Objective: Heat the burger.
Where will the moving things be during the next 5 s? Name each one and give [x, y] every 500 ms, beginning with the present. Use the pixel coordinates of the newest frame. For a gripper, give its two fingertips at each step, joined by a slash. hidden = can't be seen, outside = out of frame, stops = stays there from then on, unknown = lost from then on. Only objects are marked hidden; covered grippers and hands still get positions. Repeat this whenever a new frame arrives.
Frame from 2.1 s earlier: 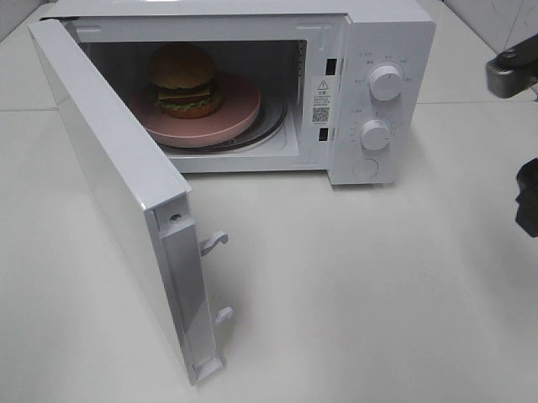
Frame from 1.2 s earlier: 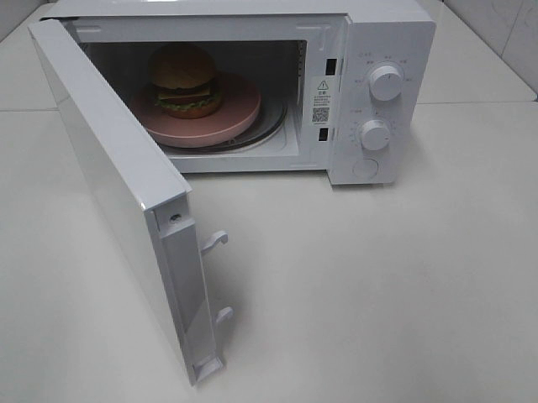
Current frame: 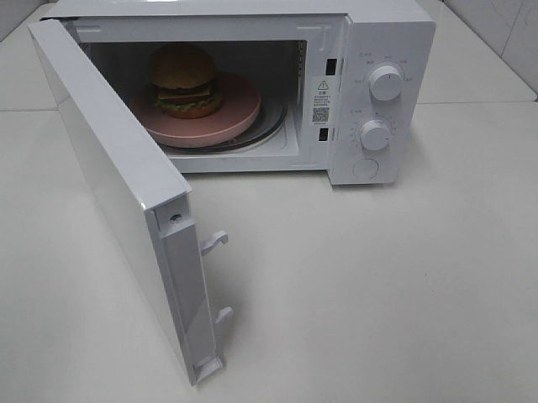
white microwave door: [124, 188] [124, 188] [124, 188] [124, 188] [124, 188] [124, 188] [124, 188] [124, 188] [124, 188] [131, 186] [162, 171]
left gripper: outside outside outside outside outside outside outside outside [15, 137]/[18, 142] [75, 140]/[78, 145] [90, 133]/[92, 138]

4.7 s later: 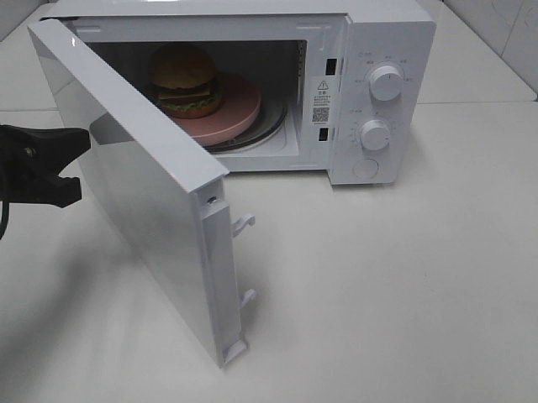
white microwave door: [143, 182] [174, 163] [185, 150] [190, 136] [194, 122] [199, 108] stops
left gripper: [85, 135]/[87, 140] [93, 132]/[96, 137] [112, 107]/[115, 112] [147, 97]/[150, 101] [182, 87]/[186, 91] [217, 77]/[221, 81] [216, 64]/[220, 68] [215, 51]/[219, 55] [236, 67]/[240, 71] [257, 115]/[261, 120] [230, 182]/[233, 189]

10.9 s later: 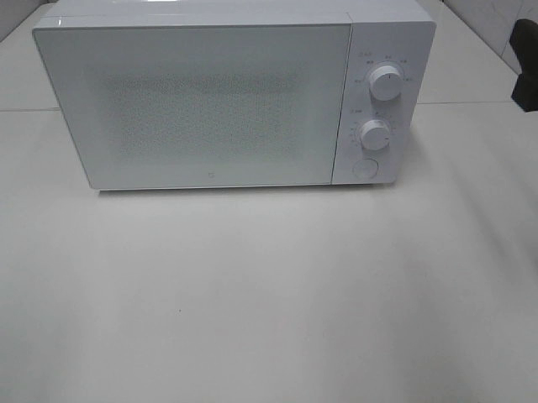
right gripper: [514, 33]/[520, 27] [451, 98]/[457, 93] [390, 147]/[396, 144] [356, 147]/[364, 146] [346, 136]/[385, 134] [342, 137]/[401, 134] [345, 137]/[399, 135] [351, 138]/[394, 135] [360, 135]/[389, 137] [369, 126]/[381, 146] [375, 122]/[373, 151]

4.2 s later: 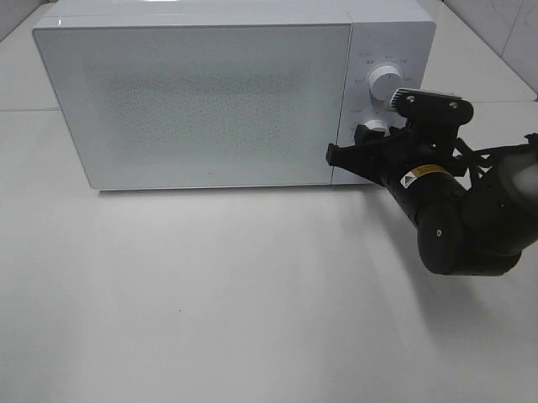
right gripper: [360, 133]/[389, 139] [373, 122]/[377, 150] [376, 122]/[372, 151] [376, 120]/[368, 155] [374, 112]/[363, 168] [391, 115]/[380, 173] [413, 100]/[414, 164] [370, 136]/[373, 164] [333, 178]/[337, 173] [492, 177]/[495, 170] outside

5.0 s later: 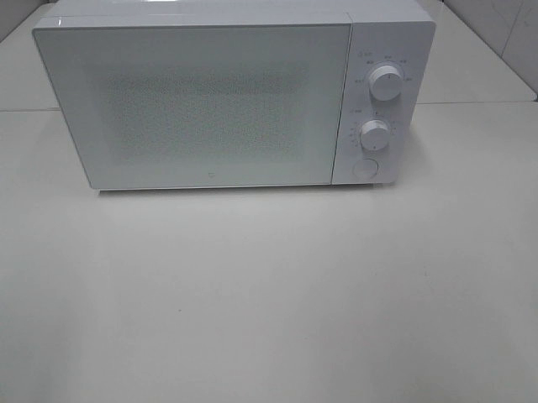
right gripper: outside outside outside outside outside outside outside outside outside [414, 172]/[412, 178] [380, 170]/[379, 176]

